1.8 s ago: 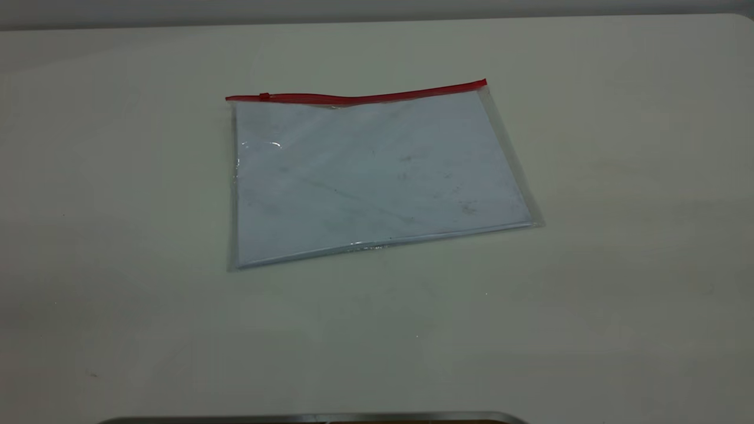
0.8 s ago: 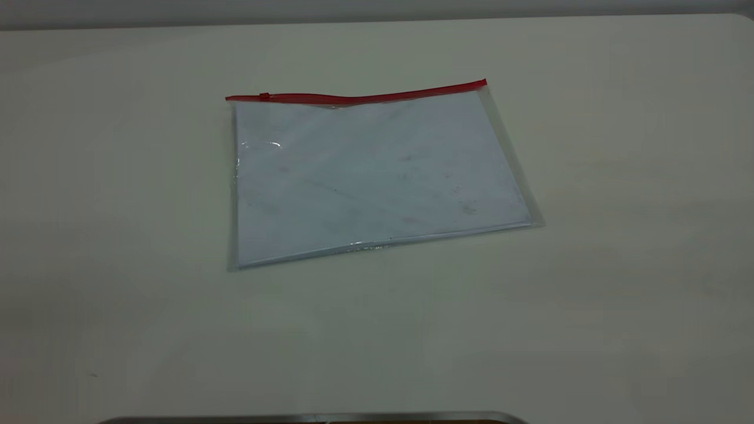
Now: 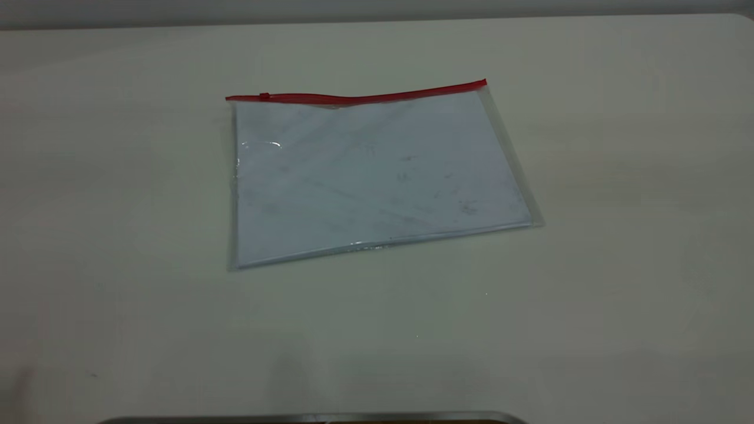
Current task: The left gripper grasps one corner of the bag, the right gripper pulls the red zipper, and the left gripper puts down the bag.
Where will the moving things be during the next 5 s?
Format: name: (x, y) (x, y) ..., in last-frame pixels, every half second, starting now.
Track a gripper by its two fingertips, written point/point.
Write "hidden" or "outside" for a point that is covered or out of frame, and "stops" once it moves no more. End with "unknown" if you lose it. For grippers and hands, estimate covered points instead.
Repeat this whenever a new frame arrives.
clear document bag with red zipper: (372, 172) (372, 172) (372, 172) (372, 172) (372, 172) (372, 172) (379, 179) (387, 186) (396, 196) (427, 228) (447, 237)
robot's left gripper: outside outside (41, 20)/(97, 13) (144, 77)/(186, 69) (218, 114)/(251, 107) (231, 133)/(262, 124) (257, 131)/(274, 123) (293, 85)/(294, 86) (325, 93)/(324, 96) (371, 110)/(370, 114) (401, 104)/(400, 107)
robot's right gripper: outside outside outside outside outside outside outside outside (573, 44)/(607, 23) (444, 81)/(469, 56) (415, 98)/(437, 75)

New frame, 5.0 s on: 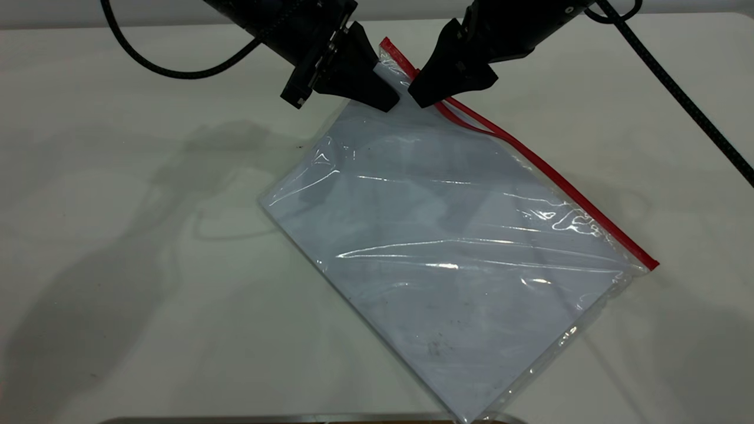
clear document bag with red zipper: (449, 238) (455, 238) (457, 238) (455, 222) (441, 222) (425, 228) (408, 233) (405, 238) stops
robot's left gripper: (402, 103)/(401, 107) (412, 103)/(410, 106) (416, 99)/(415, 102) (414, 83)/(413, 86) (381, 63)/(381, 65) (351, 91)/(351, 93) (342, 100)/(342, 103) (310, 76)/(324, 95) outside outside outside
robot's right gripper: (415, 98)/(437, 74) (411, 84)/(428, 69) (421, 73)/(423, 72) (464, 90)/(466, 89) (536, 139)/(538, 138) (615, 189)/(617, 188) (601, 174)/(605, 172) (566, 110)/(595, 94) outside outside outside

